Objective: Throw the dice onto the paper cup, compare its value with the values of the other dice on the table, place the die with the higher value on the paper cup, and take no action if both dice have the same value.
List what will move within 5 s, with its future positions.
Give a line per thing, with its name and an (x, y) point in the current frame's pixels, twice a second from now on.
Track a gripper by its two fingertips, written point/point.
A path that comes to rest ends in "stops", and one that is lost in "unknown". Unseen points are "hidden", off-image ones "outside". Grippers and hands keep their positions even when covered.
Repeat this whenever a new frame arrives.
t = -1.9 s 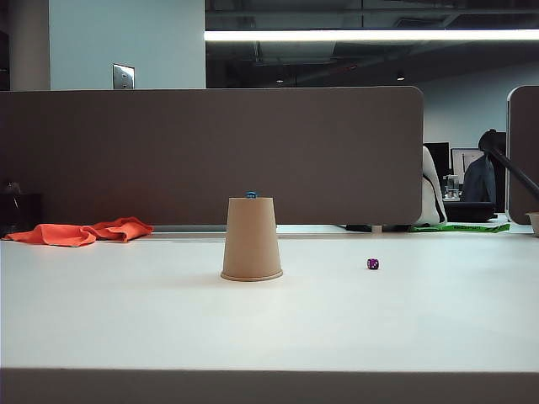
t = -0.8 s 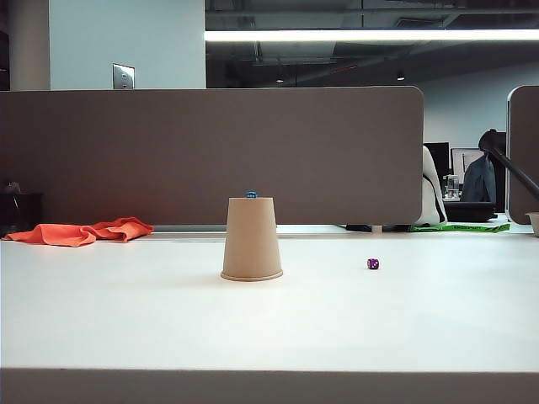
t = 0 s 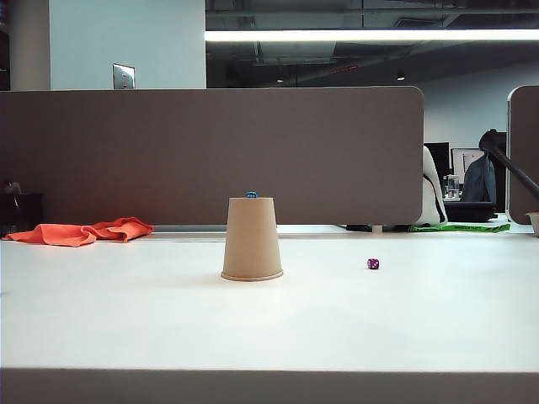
robot's left gripper: (8, 15)/(10, 15) (137, 88)/(139, 88) (162, 126)/(164, 127) (214, 125)/(218, 126) (234, 147)/(240, 151) (242, 176)/(249, 182) (252, 164)/(259, 169) (257, 171)/(263, 175) (255, 177)/(262, 182) (255, 177)/(261, 182) (253, 189)/(260, 193)
robot's right gripper: outside (525, 79)/(525, 79) (448, 143)/(448, 143) (436, 146)/(436, 146) (435, 145)/(435, 145) (435, 145)/(435, 145) (435, 145)/(435, 145) (435, 145)/(435, 145) (434, 142)/(434, 142) stops

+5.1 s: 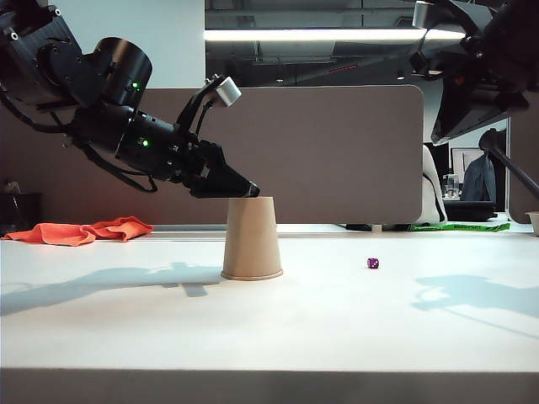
blue die: hidden hidden hidden (239, 175) (178, 195) (165, 229) (160, 271) (136, 284) stops
robot's left gripper: (254, 189)/(260, 193) (256, 189)/(262, 193) (257, 190)/(260, 192) (241, 168)/(245, 170) (179, 190)/(184, 191) (164, 221)/(172, 223) (162, 223)/(174, 225) (127, 197)/(129, 197) (97, 194)/(99, 194) (95, 238)/(96, 238) (107, 262)/(108, 262)
robot's right gripper: (433, 141)/(433, 141) (433, 141)/(433, 141) (433, 141)/(433, 141) (433, 141)/(433, 141) (433, 141)/(433, 141) (433, 141)/(433, 141) (433, 141)/(433, 141) (433, 141)/(433, 141) (431, 145)/(431, 145) (449, 171)/(449, 171) (450, 173)/(450, 173)

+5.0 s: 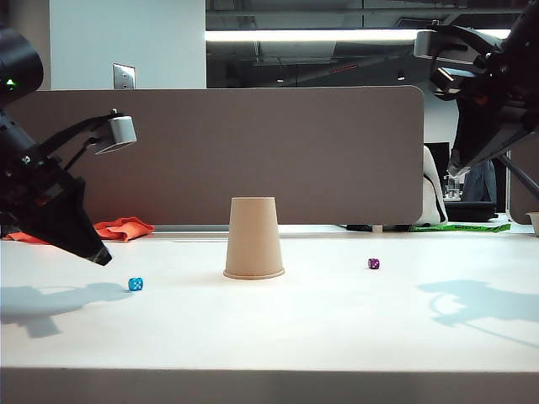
robot's left gripper: (107, 262)/(108, 262) (124, 246)/(125, 247) (123, 249)/(126, 252) (115, 232)/(137, 246) (122, 244)/(139, 255) (123, 262)/(140, 273) (131, 265)/(143, 274) (134, 266)/(146, 274) (136, 277)/(148, 285) (136, 284)/(148, 291) (140, 283)/(146, 286)

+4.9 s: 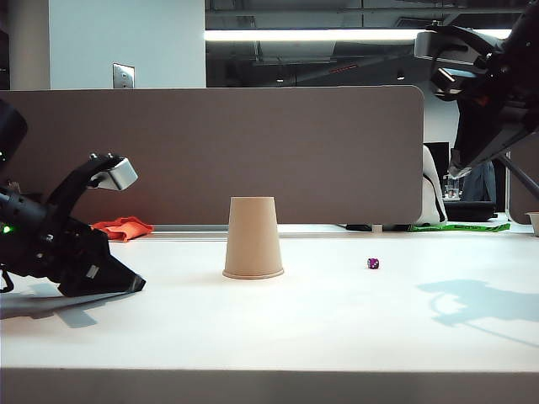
robot's left gripper: (138, 285)/(146, 290) (150, 248)/(155, 251) (201, 164)/(205, 164) (233, 163)/(236, 163) (260, 168)/(263, 169) (253, 186)/(262, 188) (246, 187)/(258, 191) (243, 179)/(261, 183) (213, 120)/(217, 121) (50, 26)/(53, 26) outside
robot's right gripper: (451, 174)/(451, 174) (451, 174)/(451, 174) (449, 171)/(449, 171) (447, 169)/(447, 169) (445, 167)/(445, 167) (445, 167)/(445, 167) (445, 167)/(445, 167) (445, 168)/(445, 168) (439, 140)/(439, 140) outside outside

